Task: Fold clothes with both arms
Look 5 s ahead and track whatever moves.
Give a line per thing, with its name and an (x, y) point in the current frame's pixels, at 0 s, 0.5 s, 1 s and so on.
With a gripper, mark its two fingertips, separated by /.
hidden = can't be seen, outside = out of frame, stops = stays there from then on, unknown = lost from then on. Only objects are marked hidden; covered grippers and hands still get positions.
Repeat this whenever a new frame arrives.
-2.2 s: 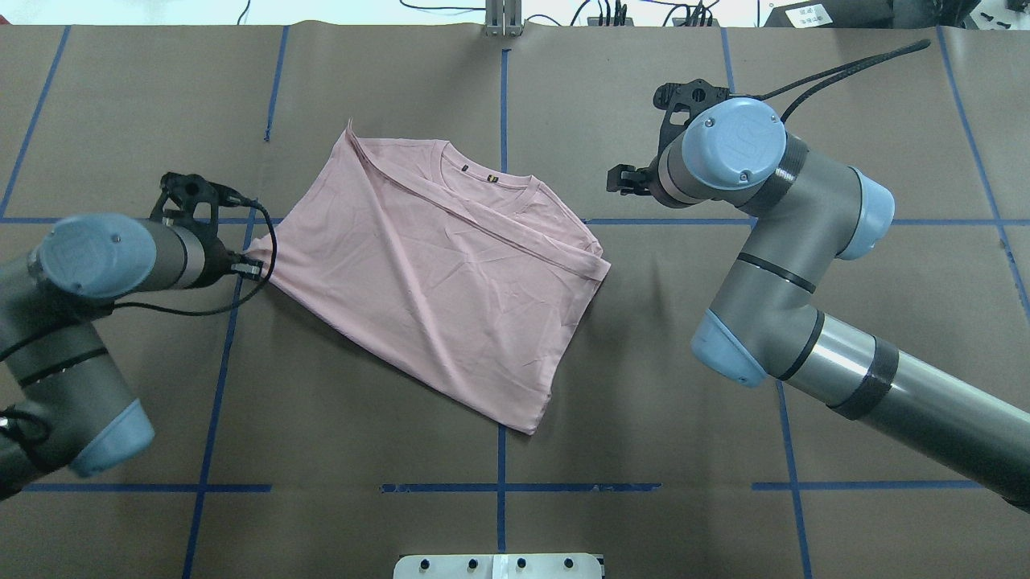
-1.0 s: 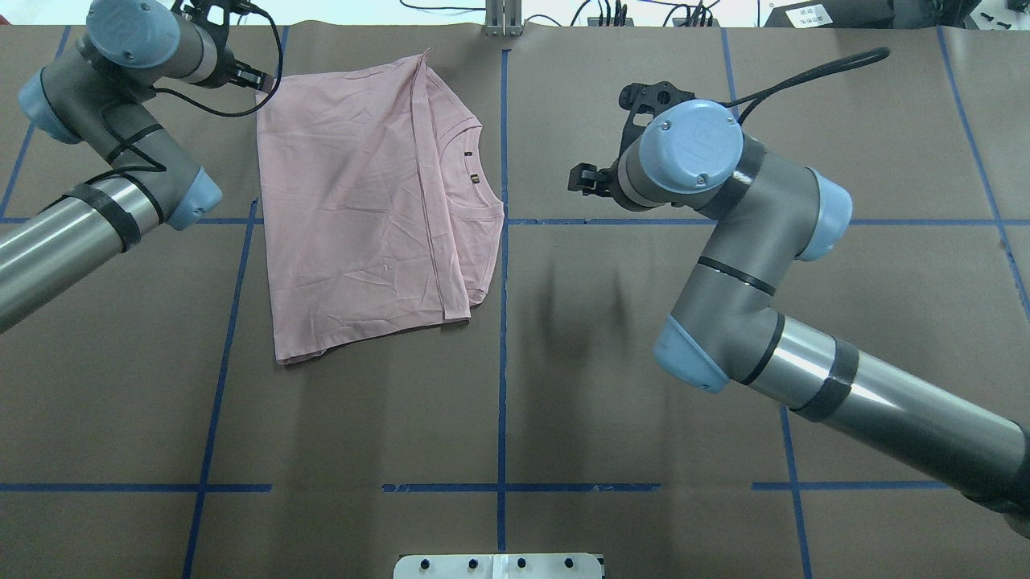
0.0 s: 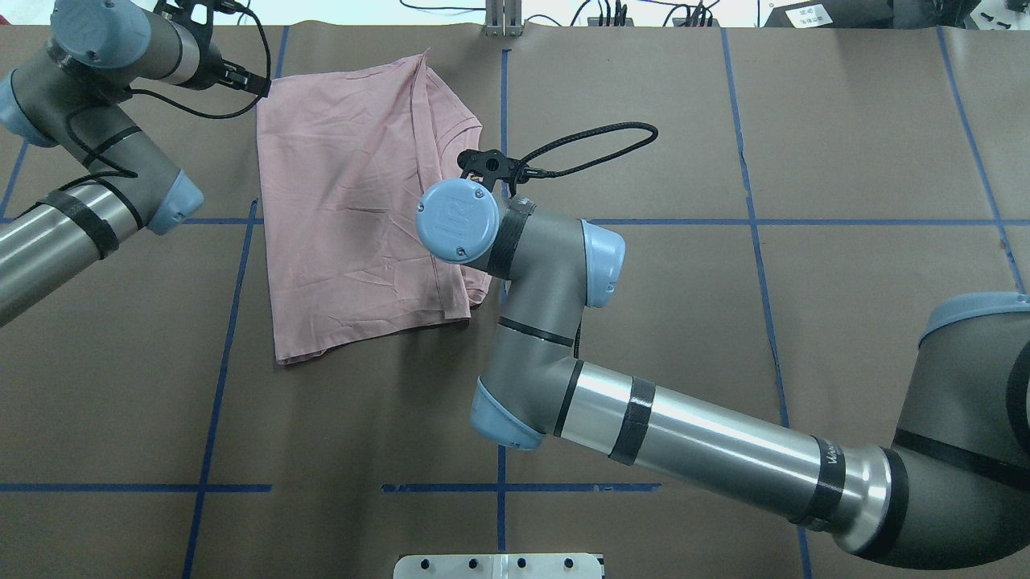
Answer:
pink shirt: (370, 207) (370, 207) (370, 207) (370, 207) (370, 207) (370, 207) (370, 207) (386, 226) (434, 282) (475, 330) (475, 330)
robot's left gripper: (213, 67)/(265, 88) (214, 67)/(265, 89) (214, 67)/(265, 89) (214, 67)/(265, 89) (214, 67)/(265, 88) (214, 67)/(265, 88) (213, 67)/(265, 88) (212, 68)/(264, 90) (213, 68)/(265, 90) (218, 67)/(270, 89) (246, 101)/(298, 114)
robot's right gripper: (474, 243)/(510, 251) (474, 259)/(504, 267) (473, 270)/(498, 277) (471, 278)/(496, 284) (474, 282)/(493, 287) (478, 283)/(488, 287) (480, 284)/(481, 285) (500, 291)/(501, 292) (565, 382)/(566, 383) (577, 440)/(585, 441) (552, 435)/(614, 442)

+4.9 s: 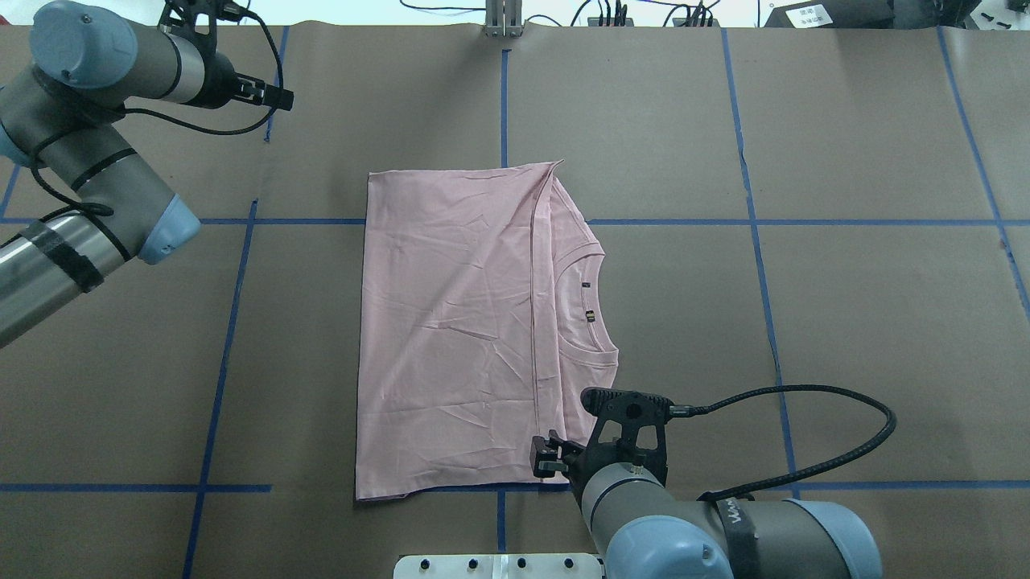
robot's left gripper: (241, 90)/(293, 106) (279, 219)/(335, 218) (334, 381)/(394, 368) (354, 456)/(391, 445) (355, 483)/(387, 475) (354, 492)/(387, 483) (361, 490)/(380, 485) (371, 487)/(372, 487) stops
robot's right gripper: (555, 437)/(609, 443) (552, 421)/(619, 426) (564, 392)/(629, 400) (566, 386)/(631, 395) (565, 386)/(631, 395) (566, 386)/(631, 395) (566, 386)/(631, 395) (567, 388)/(630, 398) (559, 394)/(611, 406) (560, 425)/(602, 434) (551, 434)/(588, 442)

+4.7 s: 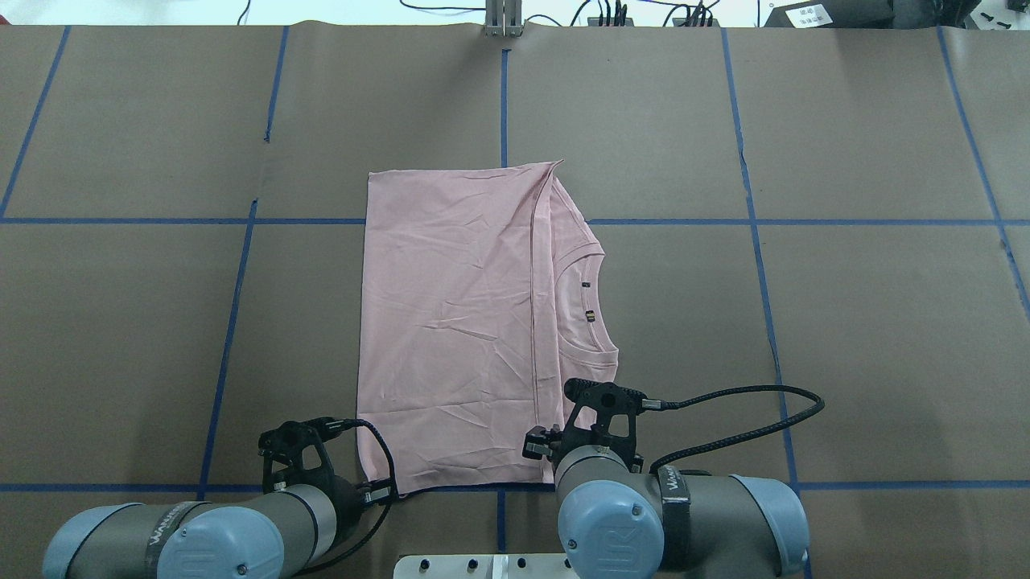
pink shirt: (475, 330) (475, 330) (475, 330) (475, 330) (475, 330) (475, 330) (480, 342) (486, 379) (484, 365) (482, 352) (483, 336)
robot's left gripper: (375, 486)/(376, 486) (375, 486)/(376, 486) (377, 486)/(377, 486) (377, 485)/(378, 485) (377, 484)/(378, 484) (379, 484)/(380, 484) (387, 480)/(388, 480) (347, 502)/(349, 502) (376, 378)/(377, 377) (386, 273)/(387, 273) (347, 221)/(362, 222)
robot's right gripper: (556, 431)/(596, 439) (551, 434)/(587, 442) (554, 435)/(585, 441) (568, 441)/(569, 441) (568, 442)/(569, 442) (567, 440)/(568, 440) (574, 437)/(575, 437) (617, 454)/(618, 454) (608, 407)/(609, 407) (562, 294)/(562, 294) (556, 202)/(569, 203)

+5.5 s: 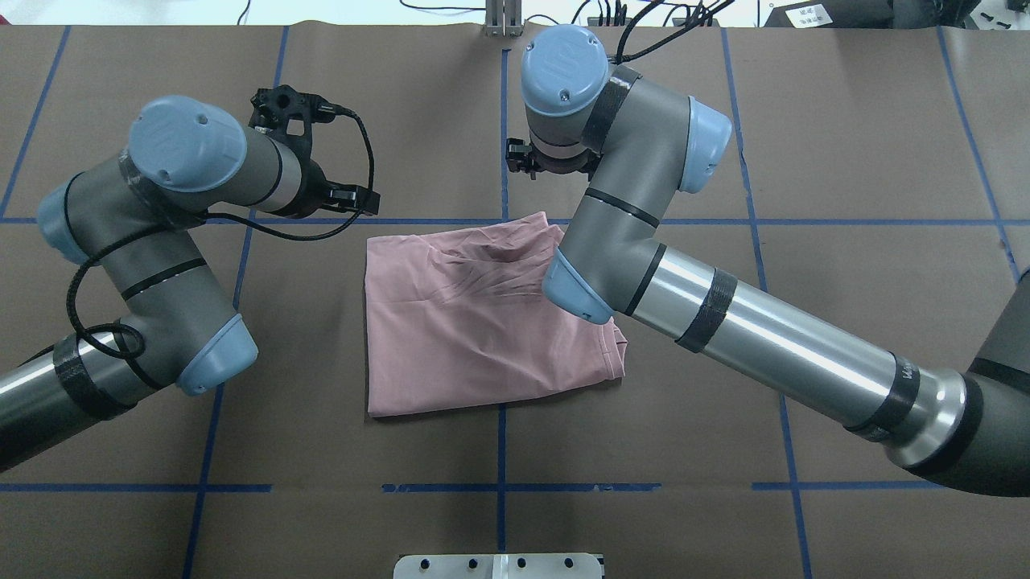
robot's left gripper: (315, 201)/(368, 209) (310, 196)/(369, 206) (238, 169)/(298, 190) outside/(29, 118) outside outside outside stops
robot's right gripper: (537, 175)/(586, 176) (544, 181)/(605, 181) (660, 168)/(725, 158) (950, 142)/(1019, 115) outside outside outside outside outside stops

